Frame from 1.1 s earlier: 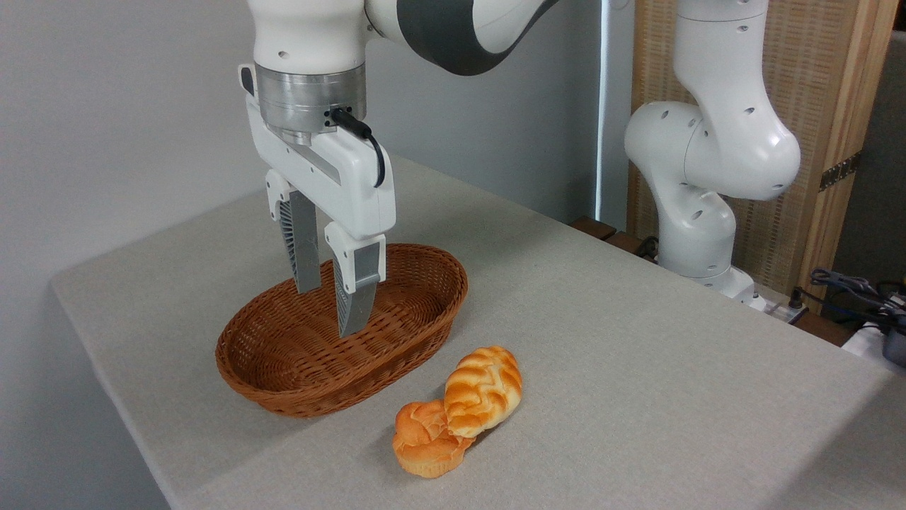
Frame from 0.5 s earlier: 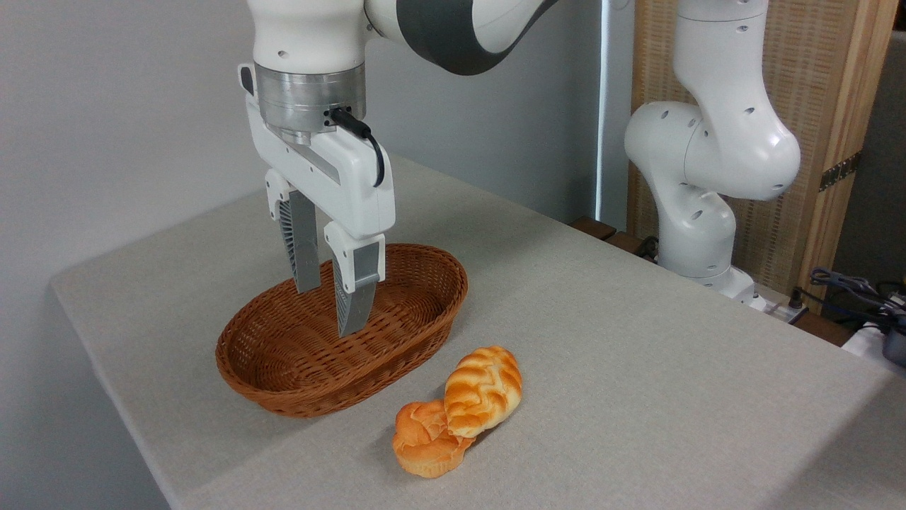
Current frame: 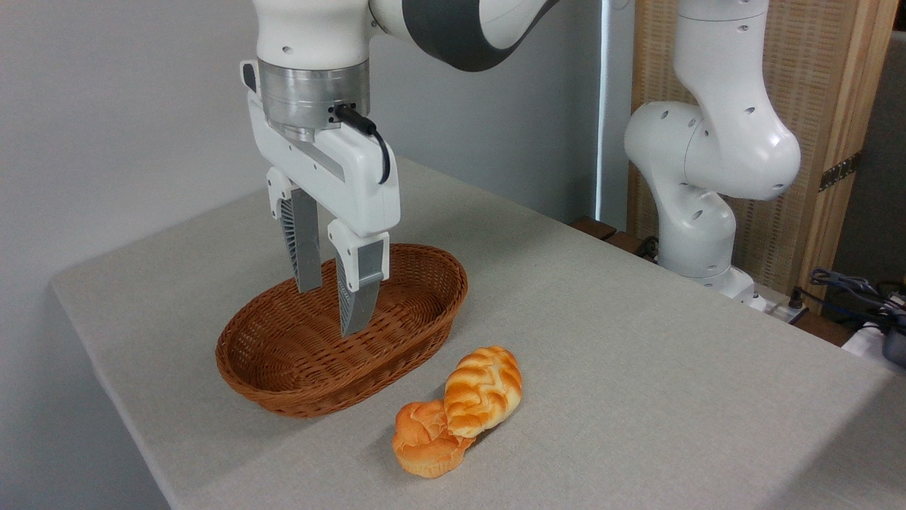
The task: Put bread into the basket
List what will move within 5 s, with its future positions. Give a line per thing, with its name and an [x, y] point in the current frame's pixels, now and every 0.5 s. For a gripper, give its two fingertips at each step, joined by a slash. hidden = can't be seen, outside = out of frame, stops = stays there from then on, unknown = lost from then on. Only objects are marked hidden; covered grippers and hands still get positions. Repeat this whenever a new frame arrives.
oblong braided bread loaf: [483, 391] [483, 391] [483, 391] [483, 391] [483, 391] [483, 391] [475, 385] [457, 370] [403, 332] [362, 312] [353, 327]
robot gripper: [310, 289]/[351, 333] [368, 312]/[419, 354] [417, 347]/[473, 387] [431, 369]/[489, 409] [439, 376]/[492, 415] [447, 384]/[494, 420] [445, 380]/[487, 415] [428, 358]/[467, 395] [378, 315]/[408, 354] [343, 296]/[364, 332] [335, 300]/[355, 336]

